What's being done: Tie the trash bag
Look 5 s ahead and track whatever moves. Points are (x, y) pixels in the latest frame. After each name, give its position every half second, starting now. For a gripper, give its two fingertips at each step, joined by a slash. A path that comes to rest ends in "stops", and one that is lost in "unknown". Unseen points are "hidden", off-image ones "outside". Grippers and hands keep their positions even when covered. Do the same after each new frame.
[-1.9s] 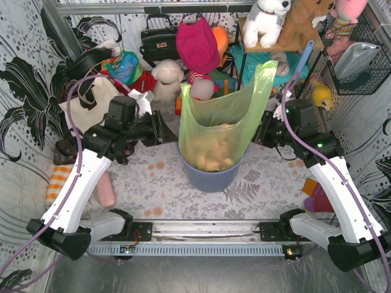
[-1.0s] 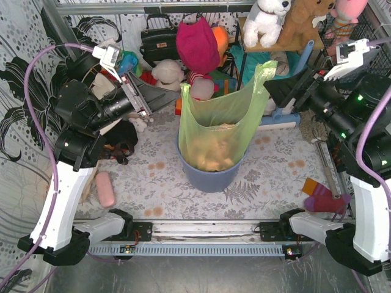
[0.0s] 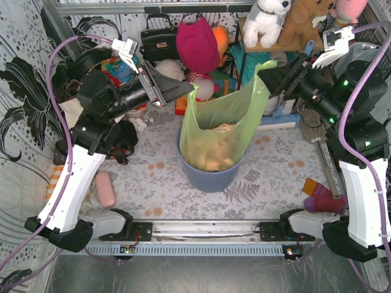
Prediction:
green trash bag: (221, 125) (221, 125) (221, 125) (220, 125) (219, 125) (218, 126) (218, 126) (217, 126) (214, 126) stops
robot's left gripper: (187, 86)/(192, 85) (198, 93)/(202, 94) (191, 89)/(197, 92) (187, 82)/(196, 86) (206, 60)/(213, 69) (234, 72)/(239, 88) (244, 66)/(248, 83) (247, 74)/(248, 75) (240, 75)/(240, 75) (240, 82)/(240, 82) (239, 83)/(239, 83)
robot's right gripper: (261, 71)/(269, 71) (261, 71)/(268, 71) (264, 71)/(267, 71) (265, 62)/(267, 62) (259, 62)/(259, 62) (256, 64)/(256, 64) (257, 67)/(257, 67) (257, 67)/(257, 67) (251, 76)/(258, 68) (246, 85)/(253, 74) (248, 82)/(252, 75)

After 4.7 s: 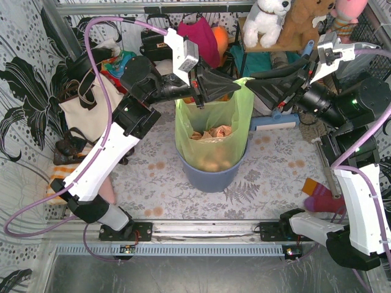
robot's left gripper: (239, 83)/(239, 83) (239, 83)/(239, 83) (238, 74)/(241, 92) (246, 75)/(248, 84) (247, 81)/(247, 81) (240, 83)/(240, 83) (237, 94)/(237, 94) (231, 95)/(231, 95) (243, 80)/(243, 80) stops
robot's right gripper: (248, 81)/(252, 75) (247, 81)/(251, 76) (246, 77)/(246, 77) (246, 77)/(246, 77) (247, 79)/(250, 75) (253, 78)/(260, 68) (248, 84)/(254, 74) (244, 89)/(250, 79) (241, 112)/(243, 103) (191, 151)/(192, 140) (170, 153)/(172, 145)

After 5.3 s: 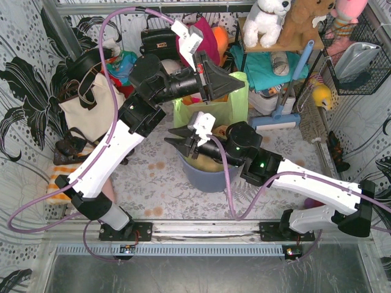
green trash bag: (211, 128) (211, 128) (212, 129) (212, 132) (212, 137) stops
robot's left gripper: (242, 81)/(242, 81) (238, 87)/(238, 87) (236, 89)/(236, 89) (234, 95)/(234, 95) (223, 103)/(223, 103) (224, 118)/(224, 118) (220, 141)/(220, 141) (216, 147)/(216, 147) stops
robot's right gripper: (166, 137)/(168, 131) (164, 116)/(167, 112) (170, 113)/(173, 110) (175, 113)/(178, 110) (172, 132)/(175, 128) (201, 135)/(205, 129) (201, 97)/(207, 88) (184, 80)/(194, 70) (181, 89)/(191, 79) (174, 93)/(182, 85) (176, 94)/(184, 87)

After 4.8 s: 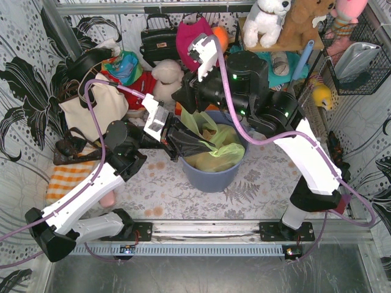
robot's left gripper: (215, 147)/(215, 147) (216, 147)/(216, 147) (216, 146)/(216, 146) (220, 138)/(220, 138) (223, 118)/(223, 118) (219, 105)/(219, 105) (217, 100)/(217, 100) (216, 99)/(216, 99) (216, 99)/(216, 99) (217, 99)/(217, 99) (219, 100)/(219, 100)
robot's right gripper: (174, 93)/(182, 86) (183, 93)/(190, 85) (181, 94)/(189, 86) (185, 85)/(185, 85) (198, 80)/(198, 80) (222, 89)/(222, 89) (229, 109)/(229, 109) (220, 123)/(220, 123) (215, 133)/(215, 133) (211, 137)/(211, 137) (203, 133)/(203, 133)

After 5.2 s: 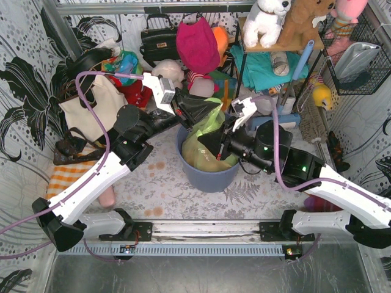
robot's left gripper: (219, 100)/(219, 100) (220, 106)/(220, 106) (219, 108)/(220, 110) (188, 89)/(200, 101) (191, 102)/(202, 111) (209, 118)/(214, 129) (213, 126)/(213, 126) (206, 128)/(206, 128) (205, 139)/(205, 139) (207, 148)/(207, 148) (208, 150)/(208, 153)
robot's right gripper: (199, 137)/(199, 137) (214, 129)/(214, 129) (223, 125)/(223, 125) (221, 126)/(221, 126) (220, 127)/(220, 127) (219, 128)/(219, 128) (213, 129)/(213, 129) (210, 131)/(210, 131) (211, 127)/(211, 127) (206, 127)/(206, 127) (207, 127)/(207, 127)

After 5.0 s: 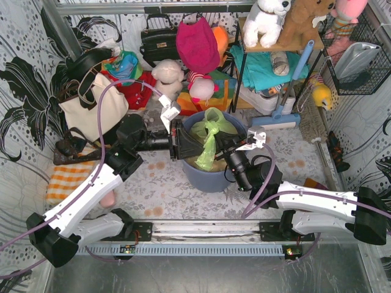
robot's left gripper: (208, 151)/(208, 153) (185, 117)/(193, 130) (201, 106)/(210, 119) (210, 116)/(214, 131) (213, 126)/(213, 126) (208, 134)/(208, 134) (209, 143)/(209, 143) (207, 144)/(208, 145) (197, 131)/(201, 142) (187, 102)/(195, 109) (195, 104)/(203, 108)
robot's right gripper: (207, 127)/(207, 127) (211, 125)/(211, 125) (212, 126)/(212, 126) (211, 126)/(211, 126) (211, 126)/(211, 126) (207, 124)/(207, 124) (206, 121)/(206, 121) (202, 122)/(202, 122) (199, 124)/(199, 124) (197, 125)/(197, 125) (196, 122)/(196, 122)

